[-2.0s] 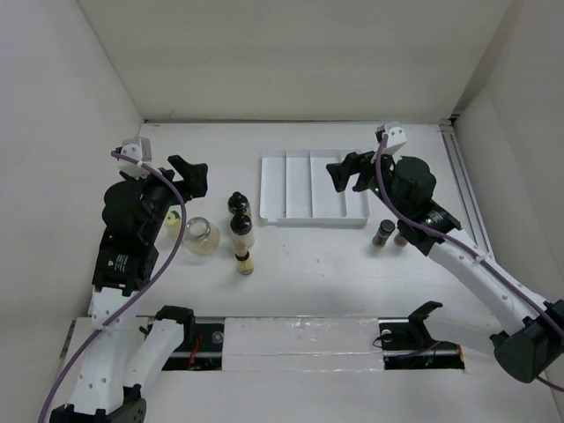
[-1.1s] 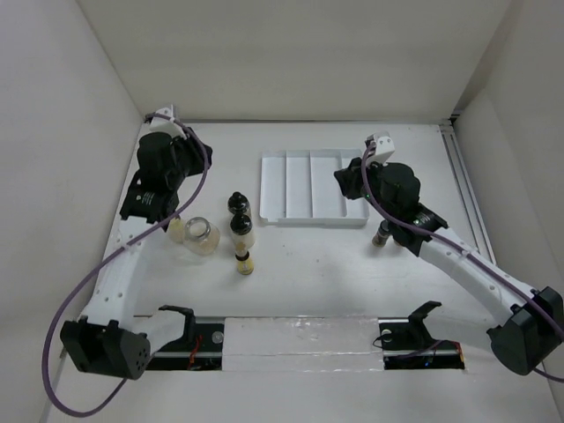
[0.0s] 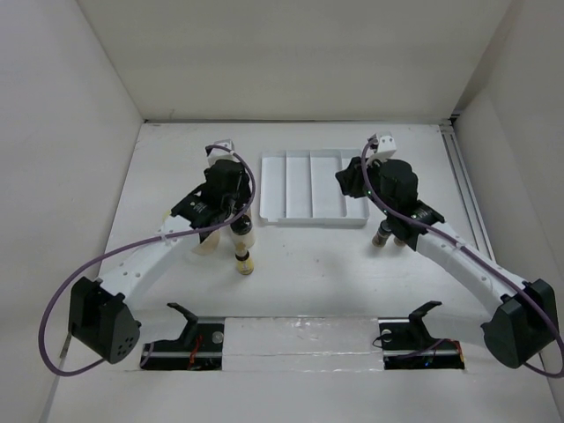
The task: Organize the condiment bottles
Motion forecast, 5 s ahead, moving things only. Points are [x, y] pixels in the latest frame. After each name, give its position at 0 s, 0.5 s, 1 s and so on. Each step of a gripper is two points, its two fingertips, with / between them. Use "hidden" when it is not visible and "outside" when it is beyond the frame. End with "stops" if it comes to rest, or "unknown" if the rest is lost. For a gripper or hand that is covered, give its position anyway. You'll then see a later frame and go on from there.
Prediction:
black-capped bottle of brown seasoning: [240, 209] [240, 209] [240, 209] [245, 200] [258, 154] [273, 157] [276, 162] stops
robot's left gripper: [232, 189]/[244, 187] [233, 191]/[242, 189] [230, 194]/[241, 191] [233, 187]/[237, 186] [246, 130]/[250, 129] [272, 145]/[275, 144] [272, 145]/[278, 144] [262, 142]/[277, 140] [231, 199]/[242, 196] [234, 213]/[243, 211] [236, 216]/[241, 214]
robot's right gripper: [336, 172]/[347, 170] [333, 176]/[344, 173] [332, 176]/[343, 174] [330, 178]/[341, 176] stops

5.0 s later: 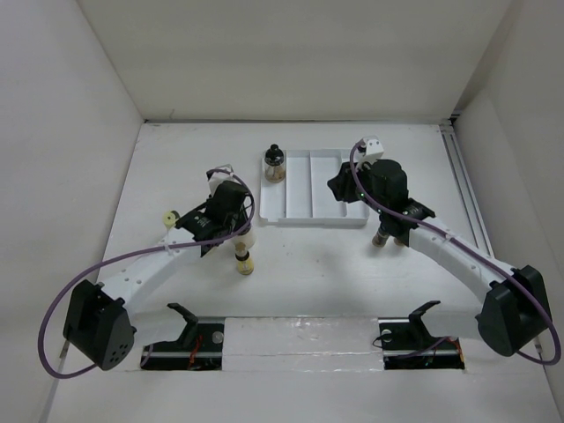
black-capped bottle of white seasoning: [243, 231] [258, 177] [272, 184] [273, 189] stops
robot's left gripper: [236, 216]/[241, 215] [247, 159]/[253, 158] [266, 164]/[271, 163] [265, 172]/[276, 171] [248, 150]/[270, 145] [175, 171]/[193, 163] [158, 166]/[176, 159] [161, 165]/[181, 161] [162, 164]/[182, 161] [164, 165]/[184, 162] [156, 166]/[176, 162]
robot's right gripper: [328, 181]/[338, 178] [328, 181]/[338, 179] [327, 181]/[337, 179] [326, 182]/[337, 179] [324, 185]/[324, 185] [251, 192]/[260, 184] [178, 212]/[191, 195] [165, 231]/[179, 209] [162, 228]/[177, 209] [160, 221]/[170, 209] [171, 171]/[183, 163]

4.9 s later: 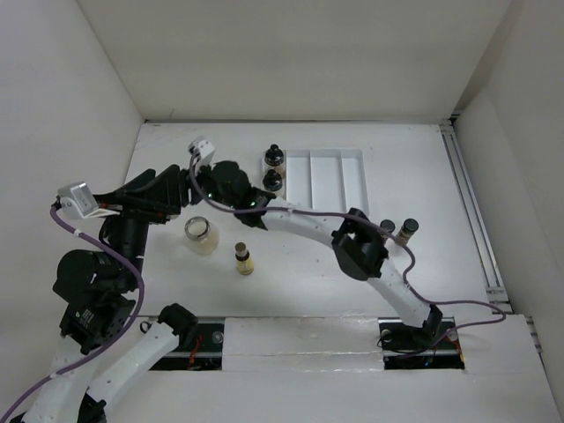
yellow-capped shaker: hidden [279, 129] [300, 163] [300, 160] [299, 160] [299, 160] [299, 160] [299, 160] [299, 160] hidden hidden
small dark-lidded spice jar: [383, 233] [383, 233] [383, 233] [383, 233] [383, 233] [383, 233] [383, 233] [382, 233] [353, 198] [296, 179] [300, 174]
robot's left gripper: [157, 166]/[177, 162] [194, 160]/[215, 158] [219, 172]/[240, 170] [222, 189]/[245, 186] [234, 214]/[260, 216] [242, 205]/[270, 209] [237, 198]/[264, 203] [239, 200]/[265, 205] [239, 199]/[265, 204] [234, 199]/[261, 203] [233, 199]/[260, 203]
robot's right gripper: [166, 187]/[177, 179] [280, 115]/[293, 112] [298, 147]/[311, 146] [295, 143]/[310, 141] [303, 140]/[323, 137] [368, 193]/[390, 197] [379, 217]/[400, 223] [381, 219]/[396, 223] [357, 188]/[372, 190] [292, 168]/[305, 166] [295, 164]/[308, 162]

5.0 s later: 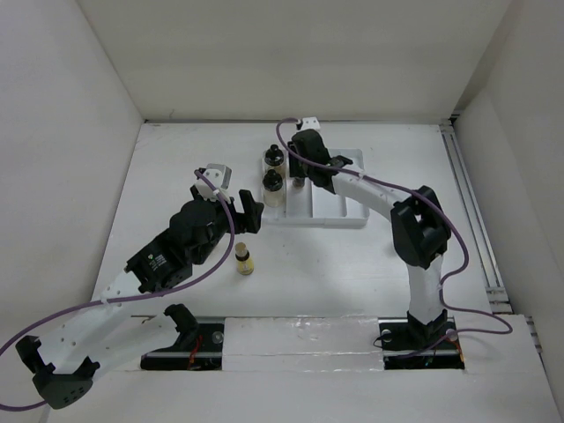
small dark-lidded spice jar: hidden hidden [406, 233] [406, 233] [405, 232] [352, 205] [313, 195] [300, 197] hidden [300, 197] [300, 197]
slim yellow-labelled bottle: [244, 259] [244, 259] [244, 259] [244, 259] [244, 259] [244, 259] [244, 259] [244, 259] [244, 259] [244, 259] [266, 226]
robot's left gripper: [233, 199]/[260, 203] [233, 199]/[260, 203] [237, 200]/[264, 205] [237, 202]/[261, 210] [243, 205]/[266, 213] [240, 203]/[264, 211] [231, 199]/[255, 204] [226, 198]/[251, 200] [207, 197]/[233, 196] [196, 196]/[222, 192] [194, 197]/[221, 192]
robot's right gripper: [295, 164]/[308, 162] [293, 163]/[311, 161] [323, 156]/[349, 158] [417, 199]/[441, 217] [400, 219]/[416, 229] [383, 198]/[397, 204] [293, 188]/[307, 188] [293, 189]/[310, 187] [292, 179]/[315, 174] [235, 258]/[251, 236] [234, 250]/[241, 242]

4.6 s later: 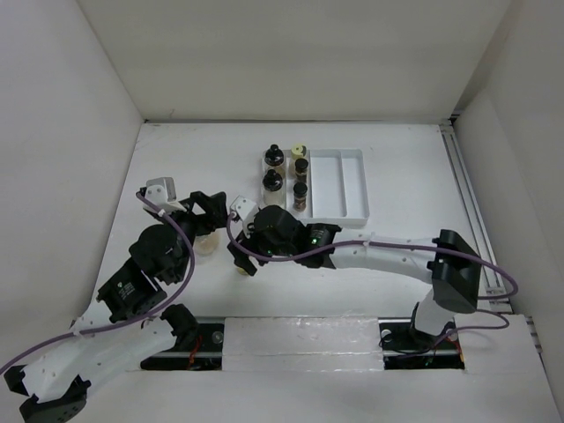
slim yellow-labelled bottle: [244, 259] [268, 223] [292, 187] [349, 157] [356, 157] stops
round glass jar: [202, 236] [202, 236] [202, 236] [202, 236] [202, 236] [202, 236] [202, 236] [202, 236] [202, 236] [203, 233] [210, 222]
robot's left gripper: [196, 196]/[222, 192] [194, 197]/[221, 192] [187, 197]/[212, 192] [187, 197]/[213, 192] [191, 197]/[216, 192] [192, 197]/[218, 192] [193, 197]/[218, 192] [165, 201]/[183, 194] [154, 205]/[171, 196] stops
robot's right gripper: [236, 259]/[252, 237] [234, 250]/[241, 242] [260, 204]/[268, 198] [352, 139]/[362, 140] [362, 137]/[372, 139] [355, 136]/[370, 139] [350, 119]/[363, 121] [233, 219]/[249, 202] [201, 236]/[217, 214] [188, 242]/[202, 218] [189, 237]/[203, 219]

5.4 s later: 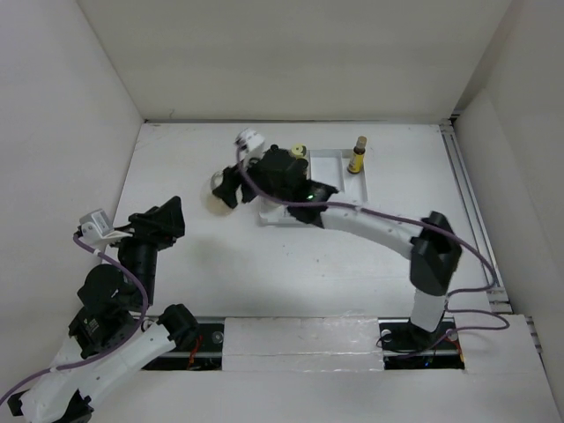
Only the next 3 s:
round glass jar: [220, 193] [273, 175] [325, 157] [329, 160] stops
robot's left gripper: [160, 203]/[177, 195] [174, 201]/[192, 194] [176, 200]/[195, 194] [180, 200]/[200, 193] [182, 199]/[202, 193] [179, 200]/[205, 192] [196, 199]/[229, 192]
robot's right gripper: [215, 187]/[234, 174] [318, 117]/[343, 121] [320, 143]/[342, 148] [326, 145]/[347, 148] [322, 150]/[344, 151] [317, 145]/[343, 147] [319, 120]/[350, 118]

